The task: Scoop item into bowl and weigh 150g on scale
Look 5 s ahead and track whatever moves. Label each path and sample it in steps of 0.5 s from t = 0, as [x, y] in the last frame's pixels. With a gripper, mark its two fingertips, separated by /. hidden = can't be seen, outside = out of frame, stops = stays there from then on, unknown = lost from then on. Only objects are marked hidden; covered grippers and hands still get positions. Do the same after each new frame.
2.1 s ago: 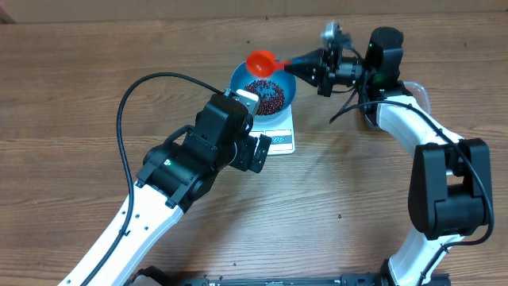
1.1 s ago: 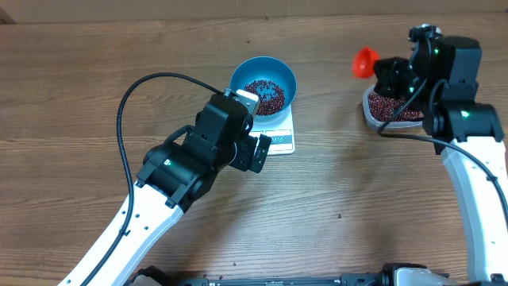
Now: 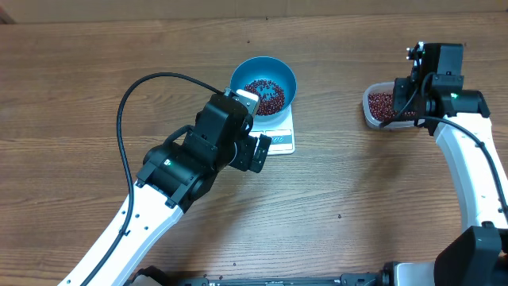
orange measuring scoop: hidden hidden hidden [389, 106] [391, 106] [388, 107] [389, 108] [393, 107] [394, 105] [400, 100] [400, 91]
robot's right gripper: [410, 90]/[410, 90] [417, 93]/[417, 93] [399, 103]/[399, 103] [390, 105]/[390, 105] [393, 106]/[393, 106] [392, 107]/[392, 107] [398, 109]/[398, 109] [406, 110]/[406, 110] [410, 106]/[410, 106] [420, 104]/[420, 104] [422, 97]/[422, 97]

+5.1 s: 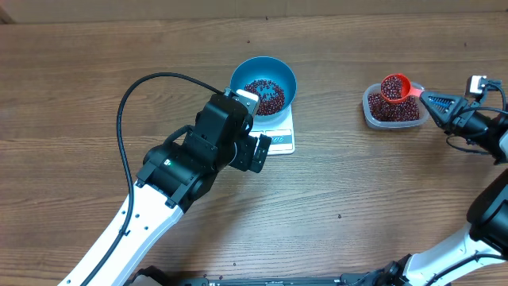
orange measuring scoop: [400, 89] [354, 91] [318, 91] [297, 87] [280, 82] [279, 77] [279, 71] [279, 65] [277, 61] [286, 56] [320, 56]
robot's right gripper: [420, 96]/[420, 96] [370, 93]/[370, 93] [340, 92]/[340, 92] [319, 86]/[319, 86] [300, 80]/[300, 80] [296, 78]/[296, 78] [296, 77]/[296, 77] [296, 69]/[296, 69] [295, 64]/[295, 64] [299, 55]/[299, 55] [334, 59]/[335, 59]

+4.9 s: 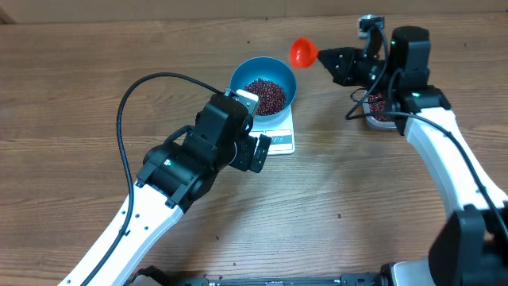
orange measuring scoop: [307, 53] [371, 67] hidden [395, 106] [389, 106] stops
robot's right gripper: [325, 55]/[325, 55] [378, 77]/[378, 77] [416, 97]/[416, 97] [404, 105]/[404, 105] [393, 105]/[393, 105] [386, 106]/[386, 106] [394, 110]/[394, 110] [390, 108]/[390, 108] [394, 108]/[394, 108] stops

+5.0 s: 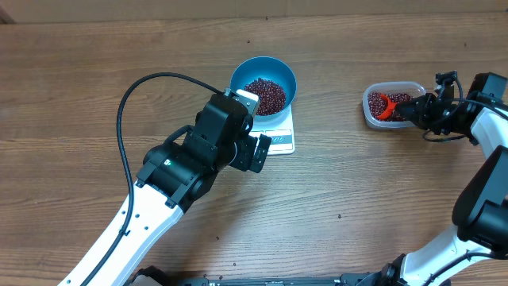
orange measuring scoop: [387, 106] [392, 106] [398, 101] [397, 94] [397, 87] [361, 90] [325, 93] [296, 91] [278, 84] [275, 80] [274, 78]
robot's right gripper: [397, 109]/[397, 109] [410, 108]/[410, 108] [417, 104]/[417, 104] [417, 98]/[417, 98] [417, 94]/[417, 94] [392, 91]/[392, 91] [346, 94]/[346, 94] [314, 89]/[314, 89] [292, 82]/[292, 82] stops

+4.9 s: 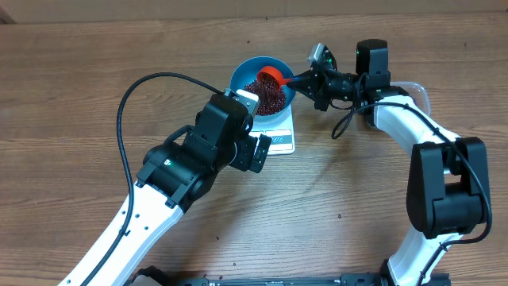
orange measuring scoop: [275, 78] [274, 76] [276, 75] [278, 77] [301, 63] [348, 62] [407, 81] hidden hidden hidden [375, 102]
robot's right gripper: [290, 82]/[290, 82] [289, 81]/[289, 81] [291, 79]/[291, 79] [289, 87]/[289, 87] [297, 77]/[297, 77] [369, 62]/[369, 62] [411, 90]/[411, 90] [406, 105]/[406, 105] [400, 108]/[400, 108] [384, 110]/[384, 110] [376, 108]/[376, 108]

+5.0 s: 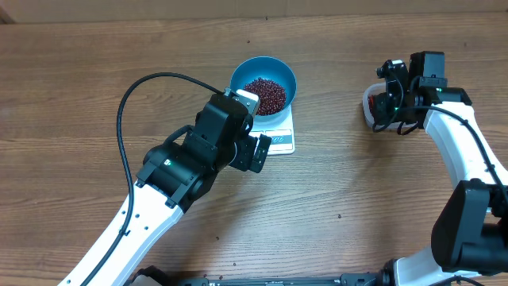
orange measuring scoop: [375, 102] [376, 102] [385, 107] [383, 108] [396, 105] [396, 99] [379, 92] [338, 94] [303, 92] [285, 90] [281, 83]
robot's right gripper: [376, 108]/[376, 108] [374, 106]/[374, 106] [393, 108]/[393, 108] [389, 109]/[389, 109] [413, 107]/[413, 107] [418, 101]/[418, 101] [412, 96]/[412, 96] [357, 96]/[357, 96] [324, 92]/[324, 92] [304, 87]/[304, 87] [295, 82]/[295, 82]

